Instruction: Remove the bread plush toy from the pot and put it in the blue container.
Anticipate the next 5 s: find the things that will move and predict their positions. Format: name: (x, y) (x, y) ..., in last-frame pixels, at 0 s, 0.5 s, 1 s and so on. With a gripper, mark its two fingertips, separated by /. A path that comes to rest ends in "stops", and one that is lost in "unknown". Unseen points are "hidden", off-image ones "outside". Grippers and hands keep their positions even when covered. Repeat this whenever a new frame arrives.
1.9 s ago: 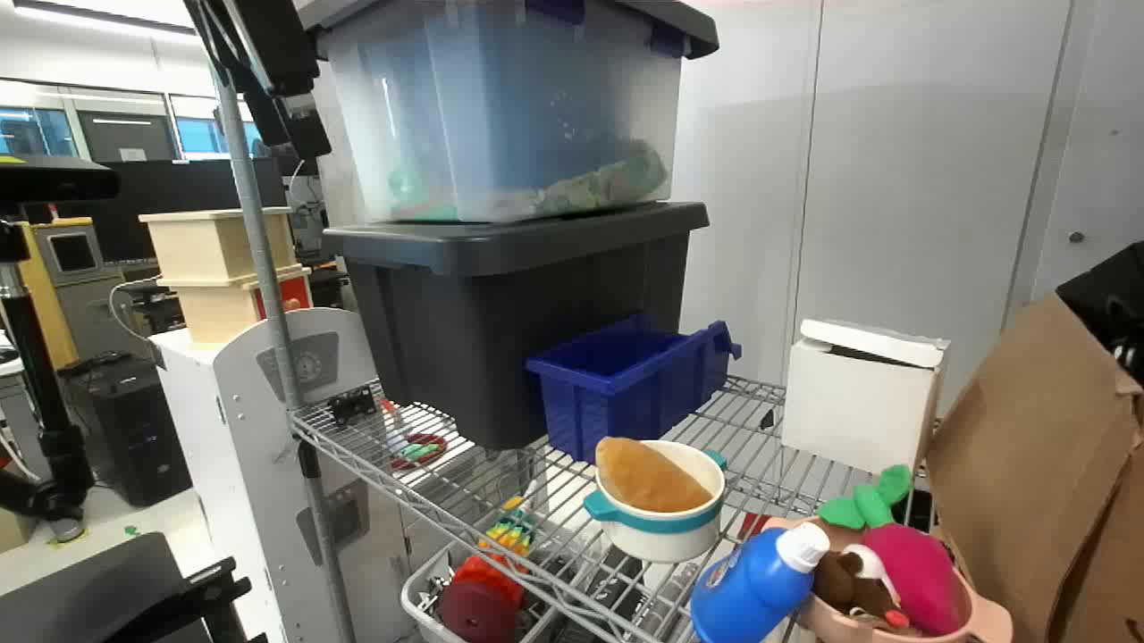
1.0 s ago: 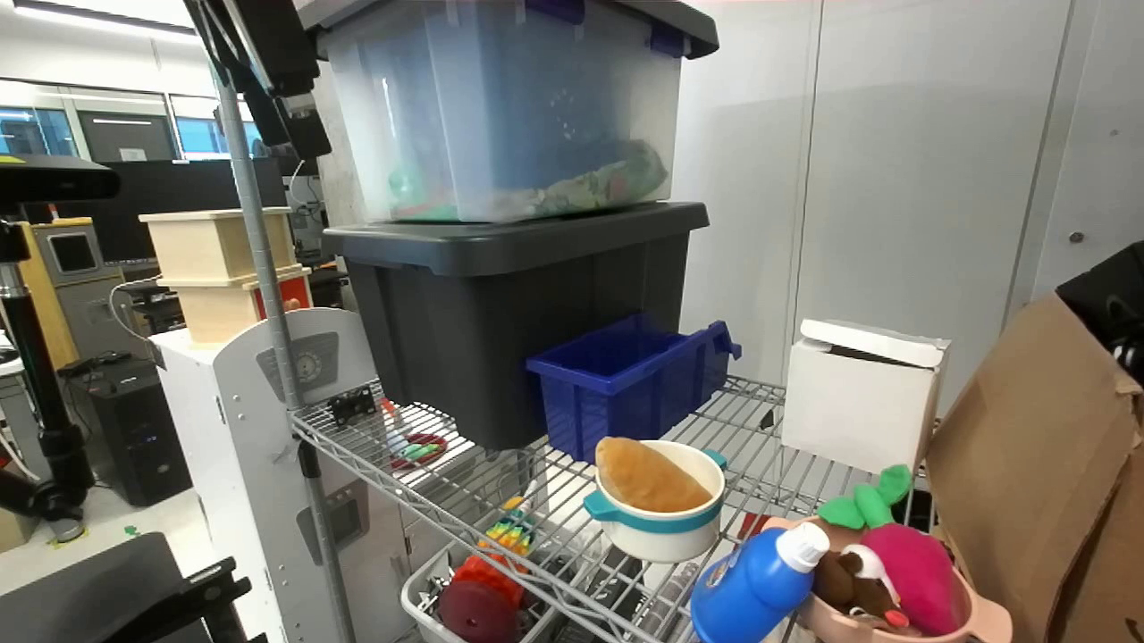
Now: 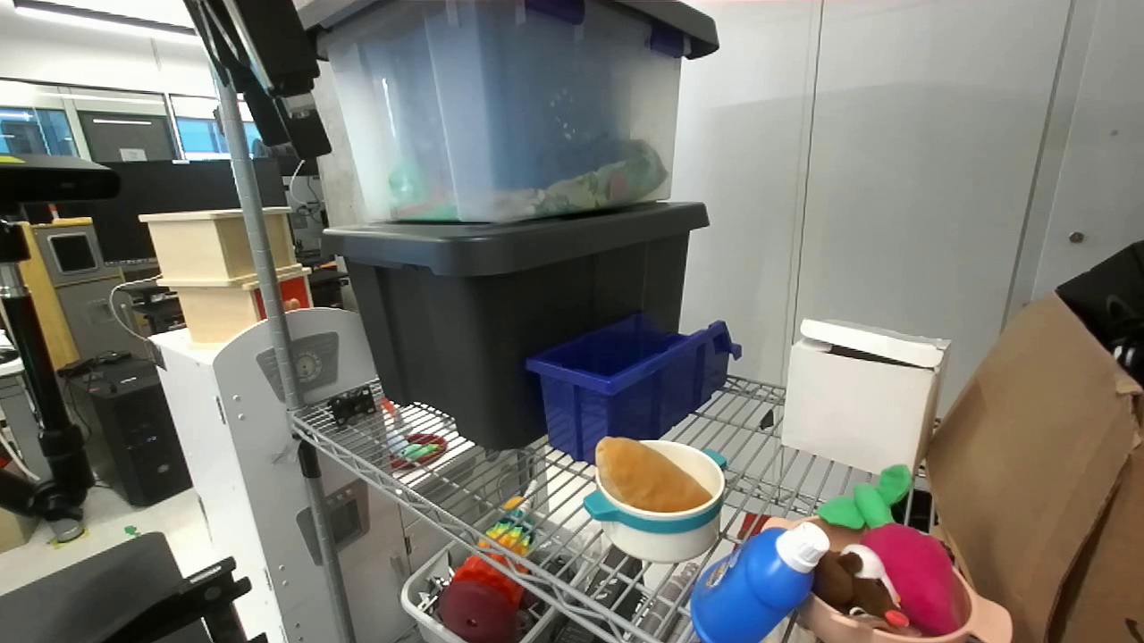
gripper: (313, 155)/(279, 143) (313, 155)/(279, 143) (313, 155)/(279, 143) (313, 155)/(279, 143) (313, 155)/(279, 143) (313, 155)/(279, 143) (313, 155)/(279, 143) (313, 155)/(279, 143) (313, 155)/(279, 143) (313, 155)/(279, 143) (355, 159)/(319, 152)

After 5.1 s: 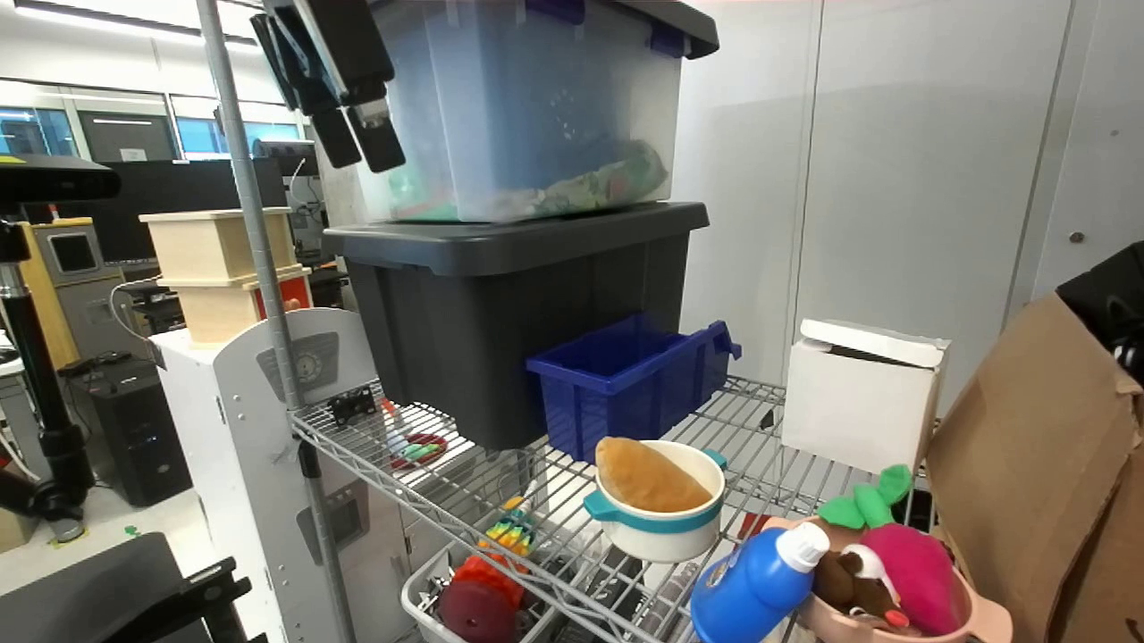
gripper: (388, 169)/(349, 165) (422, 200)/(386, 198) (386, 248)/(361, 237) (399, 272)/(345, 244) (442, 260)/(364, 245) (405, 270)/(321, 264) (252, 292)/(170, 271) (181, 282)/(112, 258) (166, 277)/(100, 254) stops

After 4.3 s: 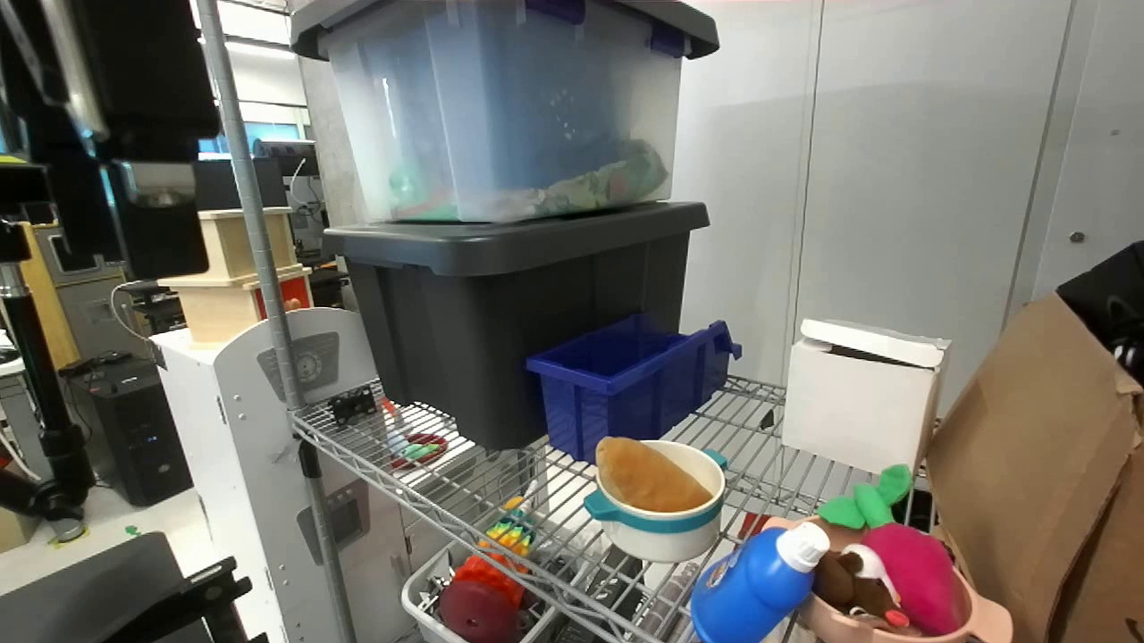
gripper: (166, 277)/(100, 254) (166, 278)/(100, 254) (166, 278)/(100, 254) (191, 285)/(121, 260) (365, 273)/(276, 256) (541, 309)/(433, 293) (617, 371)/(510, 350) (636, 430)/(538, 405) (658, 455)/(565, 431) (650, 450)/(562, 429) (650, 444)/(565, 426)

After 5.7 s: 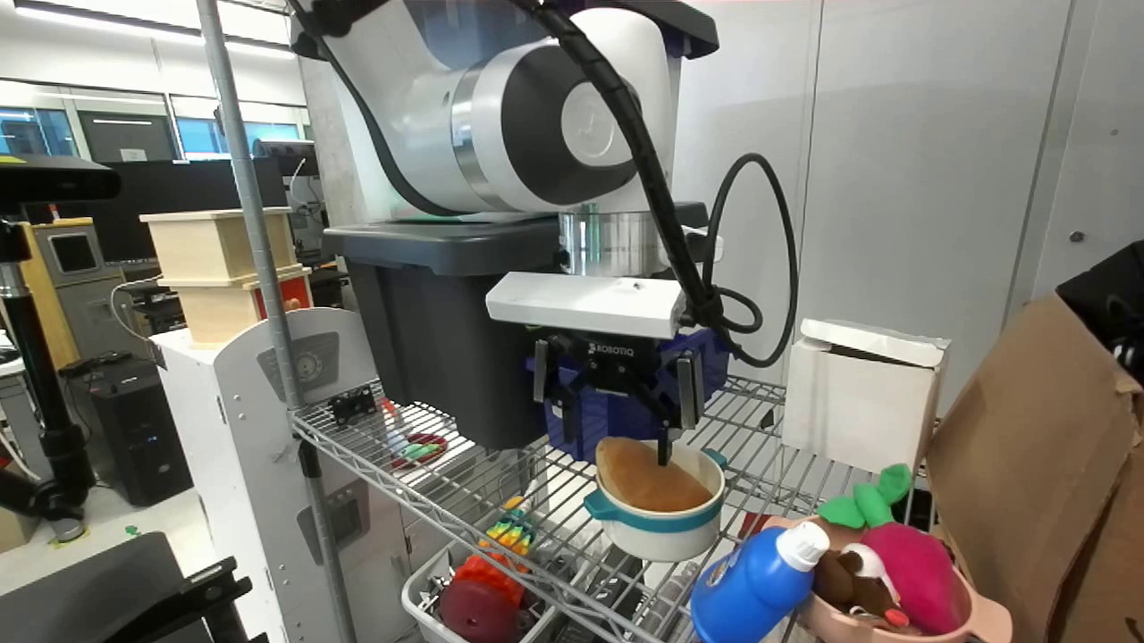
brown bread plush toy: (651, 479) (654, 481) (658, 482) (674, 451) (682, 393) (664, 343) (619, 327) (586, 317) (596, 309) (615, 352) hidden
gripper: (660, 460)/(574, 441) (655, 481)/(605, 468) (636, 475)/(627, 472) (651, 451)/(644, 450) (664, 366)/(657, 365) (637, 320)/(630, 320) (583, 300)/(577, 300) (561, 302)/(556, 302) (575, 294)/(570, 294) (609, 283)/(570, 281) (636, 248)/(563, 248)

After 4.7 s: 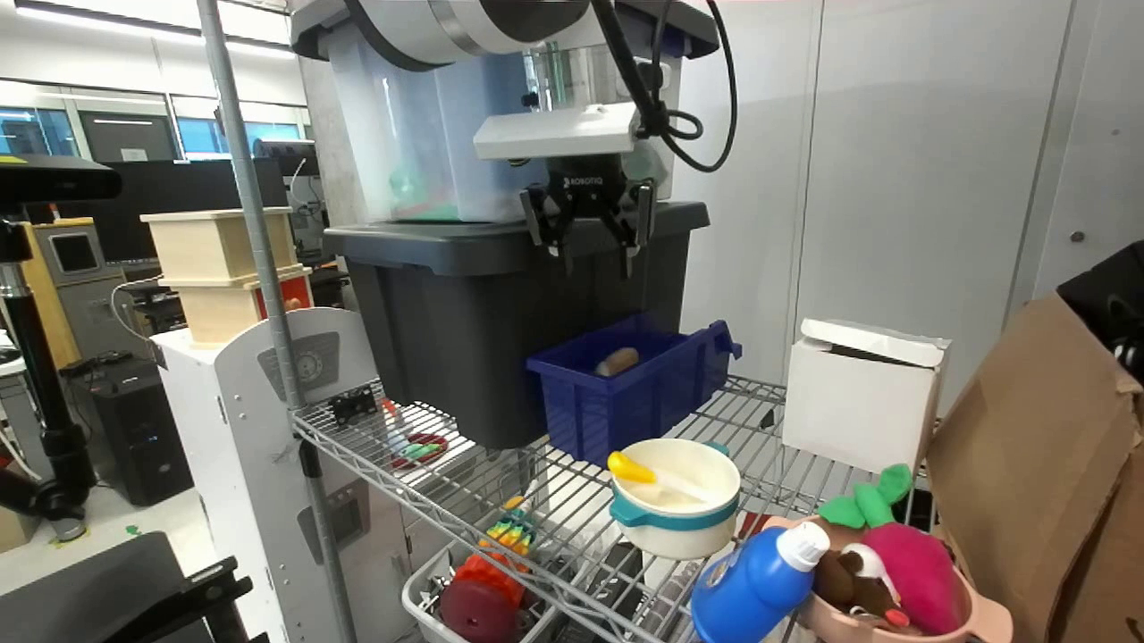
gripper: (622, 276)/(569, 274) (642, 239)/(568, 239) (668, 269)/(582, 267) (701, 315)/(601, 307) (742, 349)/(627, 338) (798, 411)/(660, 385) (839, 448)/(685, 412) (810, 448)/(665, 414) (811, 447)/(667, 412) (809, 464)/(664, 426) (757, 464)/(625, 425)

